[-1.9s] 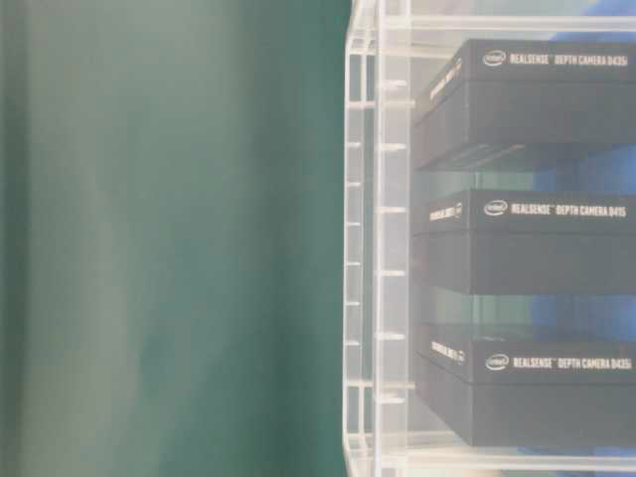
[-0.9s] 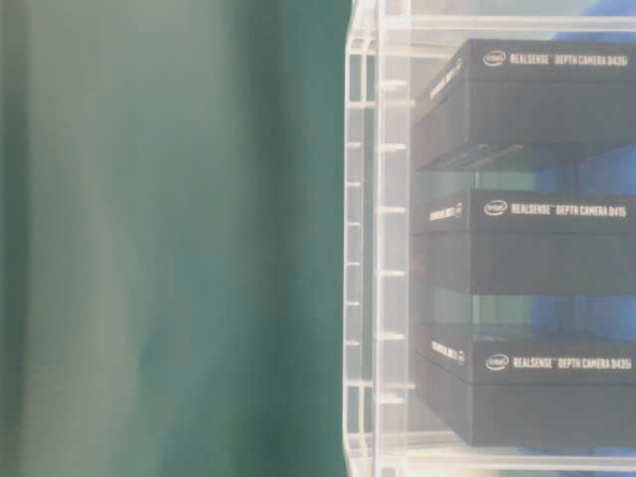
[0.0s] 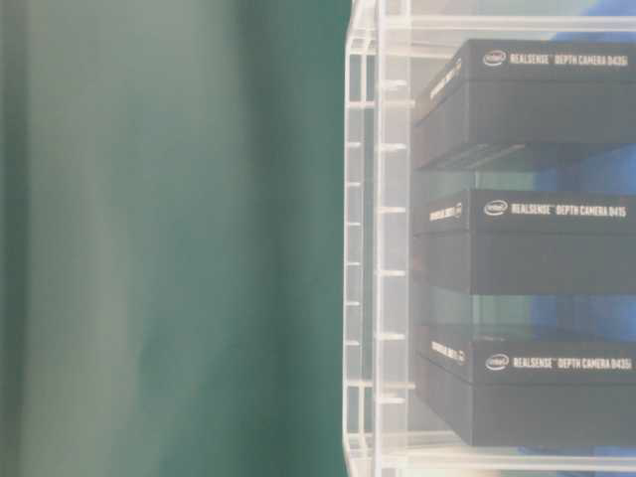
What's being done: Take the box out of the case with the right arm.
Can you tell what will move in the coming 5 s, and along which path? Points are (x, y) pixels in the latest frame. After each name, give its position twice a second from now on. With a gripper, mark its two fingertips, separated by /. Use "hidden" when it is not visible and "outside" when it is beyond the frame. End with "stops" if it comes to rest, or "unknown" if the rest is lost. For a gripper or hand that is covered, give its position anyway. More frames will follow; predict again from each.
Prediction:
robot's right gripper: outside outside outside outside outside outside outside outside outside outside (280, 240)/(293, 120)

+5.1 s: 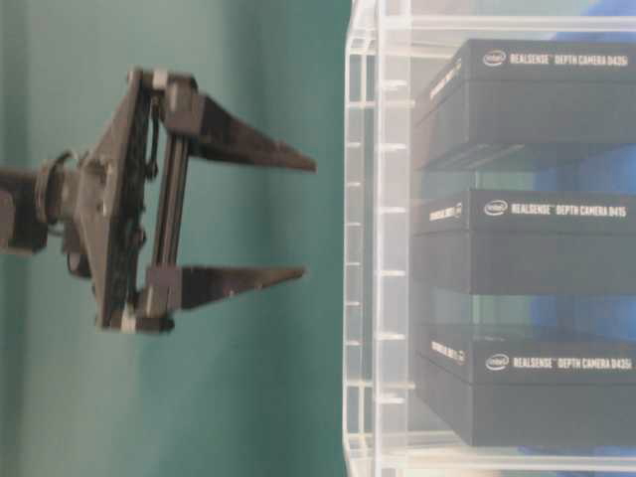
robot's right gripper: (292, 281)/(303, 161) (285, 311)/(300, 189) (285, 311)/(299, 189) (285, 310)/(299, 189) (285, 310)/(299, 189) (299, 303)/(308, 181) (333, 299)/(335, 180) (400, 298)/(404, 182) (450, 308)/(458, 190) (456, 309)/(464, 191) (467, 290)/(471, 205)

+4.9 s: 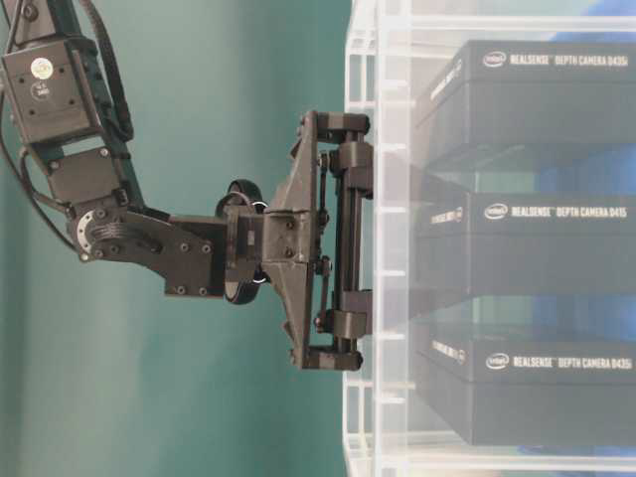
black RealSense D415 box: (530, 244) (520, 243) (452, 238) (317, 244) (271, 244) (252, 244) (252, 245) (250, 246) (233, 246) (206, 223) (216, 208)
robot's right gripper: (467, 290)/(471, 206) (464, 290)/(468, 205) (385, 284)/(385, 199) (239, 280)/(239, 195) (202, 279)/(203, 193) (202, 279)/(203, 193) (202, 279)/(203, 194) (200, 282)/(201, 195) (181, 297)/(183, 191) (146, 300)/(152, 157) (135, 296)/(143, 142)

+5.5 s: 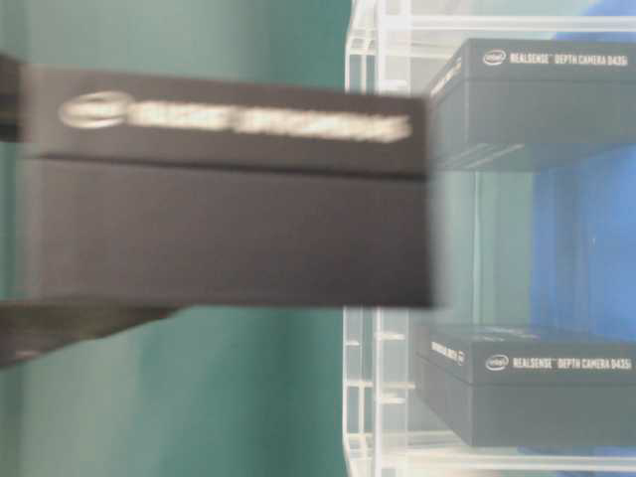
black RealSense D415 box: (228, 193) (555, 203) (604, 230) (606, 231) (609, 233) (613, 237) stops
robot's right gripper: (159, 293)/(164, 137) (476, 302)/(474, 139) outside outside outside (591, 317)/(607, 92) (302, 257)/(296, 52) (302, 197)/(299, 4) outside outside outside

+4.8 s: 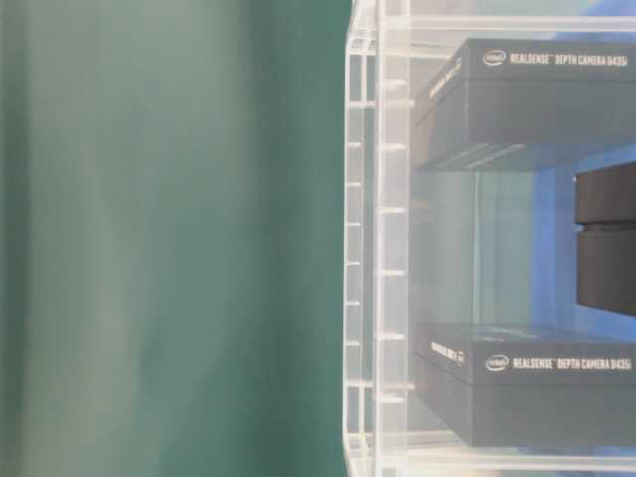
robot's right gripper: outside outside outside outside outside (265, 227)/(287, 125) (294, 385)/(318, 279) (322, 432)/(349, 324) (322, 433)/(349, 324) (321, 438)/(350, 318) (323, 438)/(352, 318)

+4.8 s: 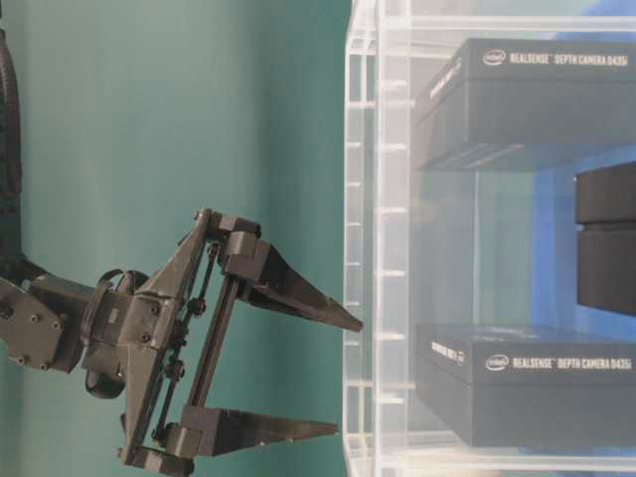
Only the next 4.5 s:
black RealSense D435i box: (531, 384) (531, 384) (531, 384) (531, 384) (531, 384) (530, 383) (530, 382) (529, 380) (498, 378) (388, 382)
robot's right gripper: (322, 438)/(351, 318) (323, 438)/(352, 318) (326, 438)/(355, 319) (359, 440)/(383, 320) (411, 434)/(427, 320) (467, 429)/(478, 313) (469, 432)/(484, 315) (475, 420)/(486, 329) (468, 412)/(476, 320) (284, 407)/(299, 317)

